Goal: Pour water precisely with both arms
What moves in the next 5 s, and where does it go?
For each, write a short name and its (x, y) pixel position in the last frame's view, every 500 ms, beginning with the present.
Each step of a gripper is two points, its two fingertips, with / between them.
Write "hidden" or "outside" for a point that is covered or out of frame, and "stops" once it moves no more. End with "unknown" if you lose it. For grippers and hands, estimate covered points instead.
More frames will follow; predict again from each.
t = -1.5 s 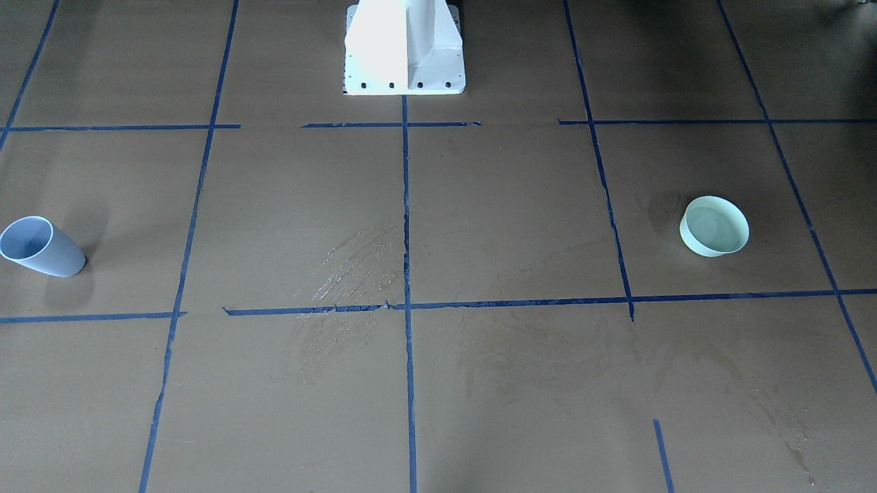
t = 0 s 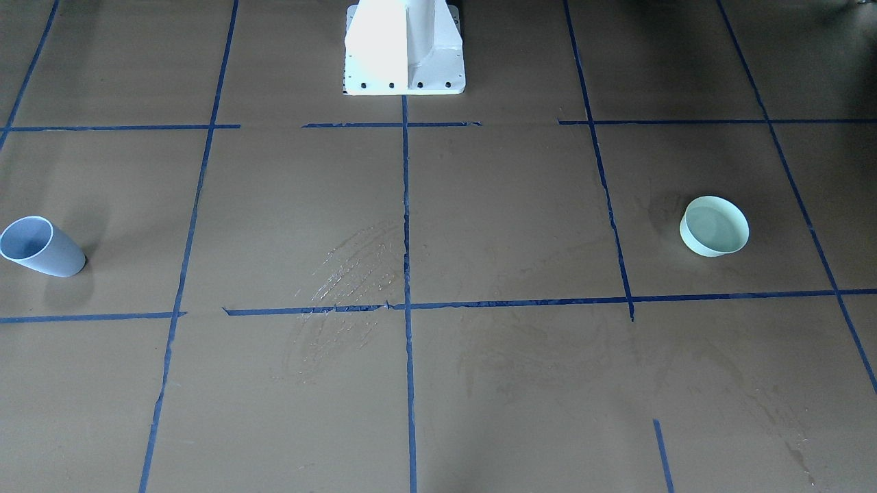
pale green bowl: (714, 226) (714, 226) (714, 226) (714, 226) (695, 232) (664, 241) (634, 250) (572, 253) (490, 252) (426, 252) (416, 253)
robot's left gripper: outside (871, 213)/(822, 207) (780, 220)/(741, 219) (755, 222)/(726, 224) (738, 225)/(732, 225) (717, 225)/(716, 225) (672, 245)/(671, 245) (594, 256)/(593, 256) (496, 246)/(495, 246) (451, 251)/(450, 251) (444, 251)/(443, 251)

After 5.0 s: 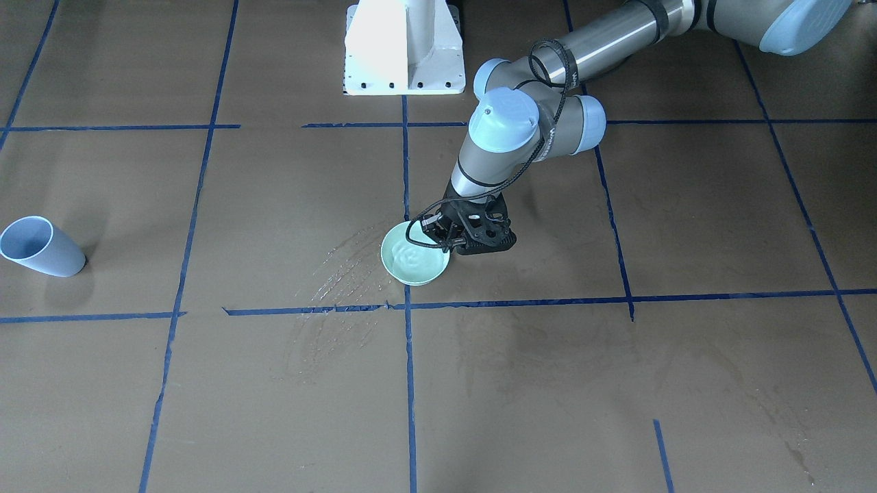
robot's left gripper: (444, 251)/(443, 251) (451, 249)/(436, 251) (487, 236)/(440, 241) (533, 215)/(484, 217) (539, 212)/(489, 214) stops
robot's right gripper: outside outside outside outside outside (47, 176)/outside (50, 201)/outside (57, 232)/(1, 230) (58, 248)/(2, 246) (57, 253)/outside (61, 257)/(4, 254)

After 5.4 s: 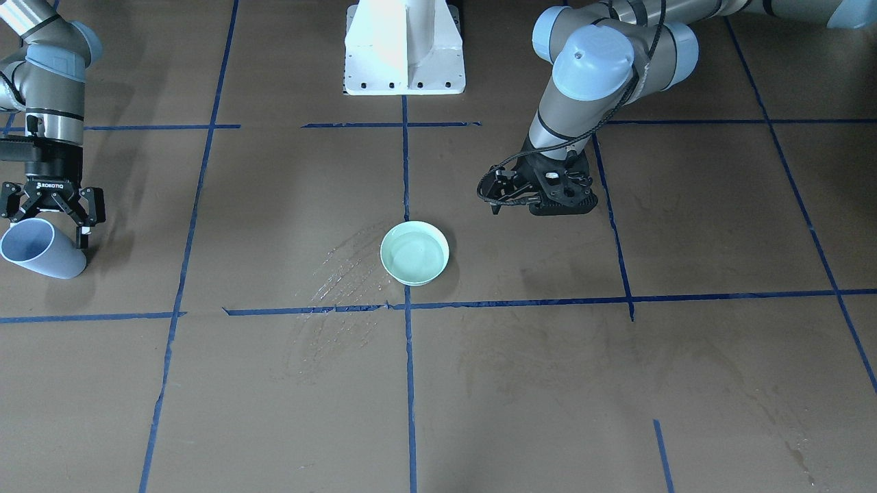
light blue cup: (42, 248) (42, 248) (41, 248) (39, 249) (37, 249) (64, 252) (108, 251) (193, 243) (263, 236) (294, 233) (326, 231)
robot's right gripper: (56, 259)/outside (48, 261)/outside (42, 265)/outside (39, 269)/outside (35, 268)/outside (54, 264)/outside (108, 274)/(40, 272) (191, 270)/(127, 270) (299, 245)/(246, 237) (347, 232)/(309, 216) (360, 246)/(331, 229)

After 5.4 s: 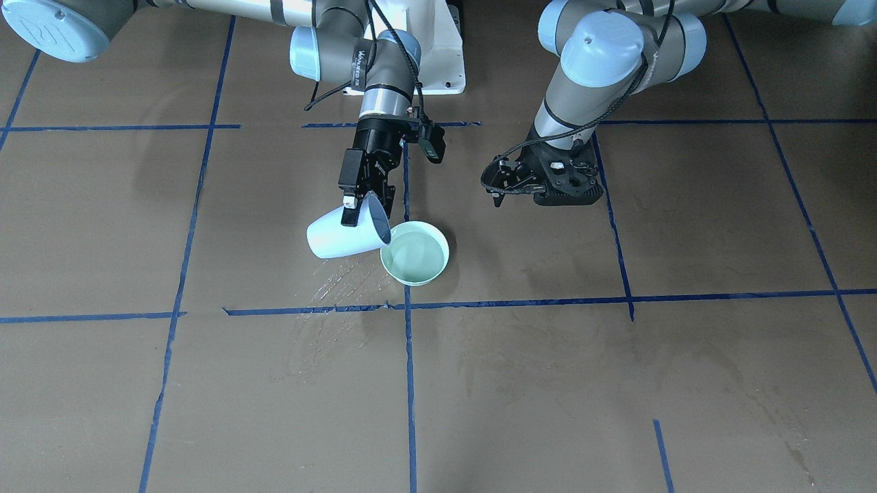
light blue cup: (349, 229) (350, 231) (351, 234) (352, 237) (353, 236) (354, 236) (355, 236) (348, 237) (340, 239) (303, 240) (184, 241)
robot's right gripper: (365, 249)/(345, 230) (363, 256)/(353, 237) (361, 260)/(358, 241) (362, 258)/(361, 238) (362, 257)/(363, 237) (363, 257)/(363, 237) (365, 257)/(365, 236) (378, 254)/(366, 233) (384, 259)/(341, 251) (335, 256)/(277, 258) (199, 266)/(139, 262)

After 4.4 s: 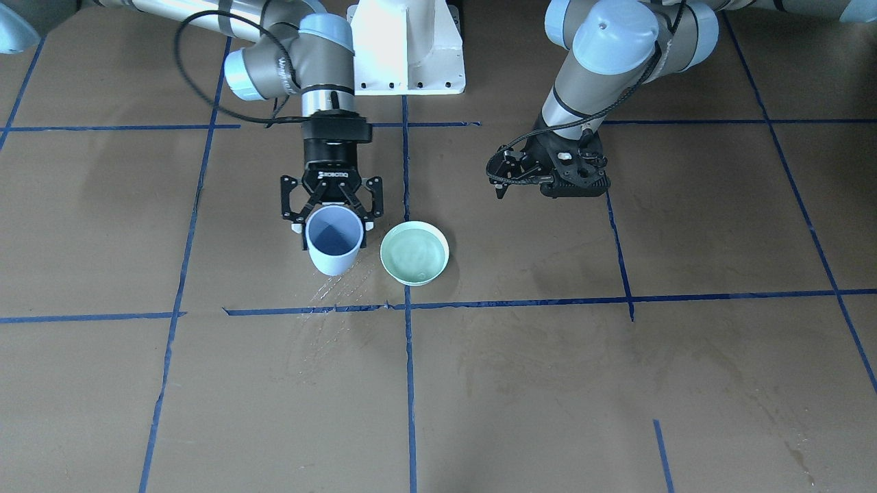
light blue cup: (334, 240) (215, 241) (95, 242) (52, 248) (11, 253) stops
robot's right gripper: (355, 255)/(299, 256) (239, 263)/(179, 262) (100, 260)/(43, 256) (36, 275)/outside outside outside outside outside outside outside outside

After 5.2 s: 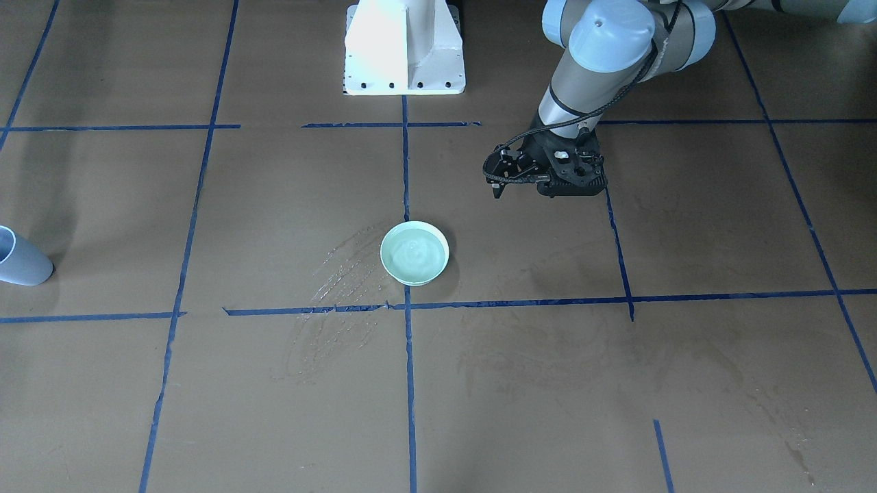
pale green bowl: (415, 253) (415, 253) (415, 253) (415, 253) (415, 253) (415, 253) (415, 253) (414, 254) (413, 255) (433, 257) (513, 259)
robot's left gripper: (545, 196)/(496, 197) (542, 198)/(493, 199) (527, 201)/(478, 202) (501, 216)/(453, 220) (484, 236)/(438, 243) (474, 241)/(429, 249) (464, 242)/(426, 249) (444, 248)/(438, 249) (441, 248)/(440, 248) (445, 253)/(444, 253) (493, 254)/(492, 254)

